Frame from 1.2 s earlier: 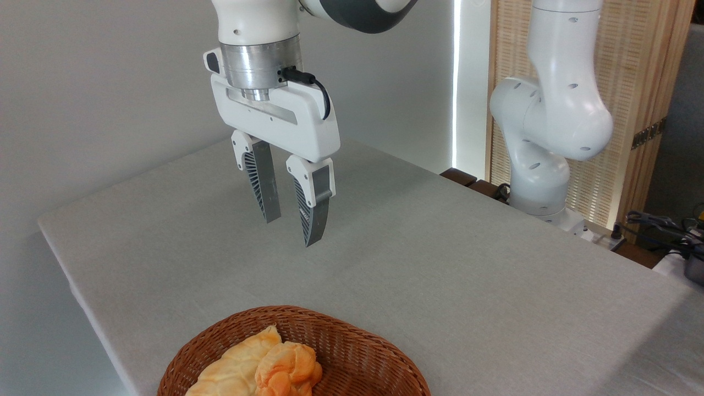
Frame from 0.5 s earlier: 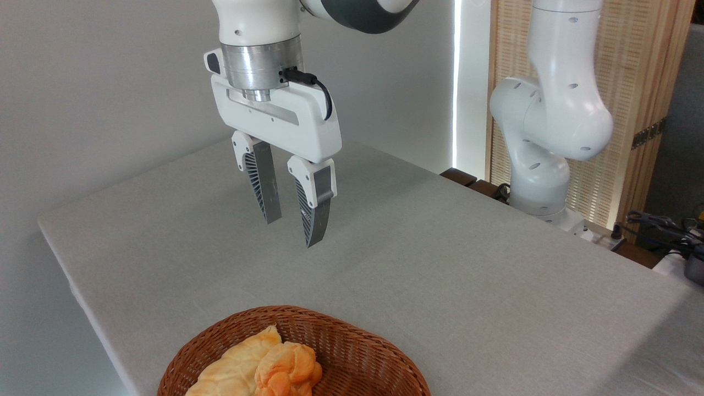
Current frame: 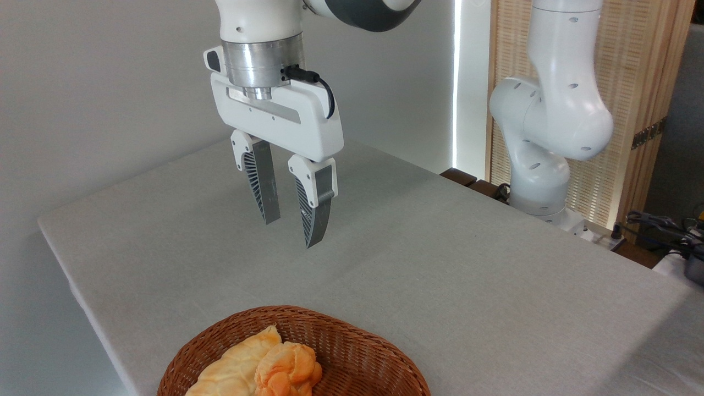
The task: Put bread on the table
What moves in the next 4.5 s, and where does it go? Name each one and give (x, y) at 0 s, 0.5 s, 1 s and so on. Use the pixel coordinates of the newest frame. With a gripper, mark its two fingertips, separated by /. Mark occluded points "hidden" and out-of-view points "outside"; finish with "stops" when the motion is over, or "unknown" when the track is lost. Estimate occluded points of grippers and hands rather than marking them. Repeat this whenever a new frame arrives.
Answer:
orange knotted bread roll: (288, 373) (288, 373) (288, 373) (288, 373) (288, 373) (288, 373) (288, 373) (275, 333) (293, 261) (310, 245)
robot gripper: (272, 222)/(311, 246) (271, 236)/(317, 260) (273, 299)/(327, 326) (270, 334)/(325, 363) (266, 359)/(319, 390) (267, 363)/(311, 392) (269, 362)/(303, 388) (260, 319)/(287, 341) (278, 248)/(302, 267) (295, 233)/(318, 250)

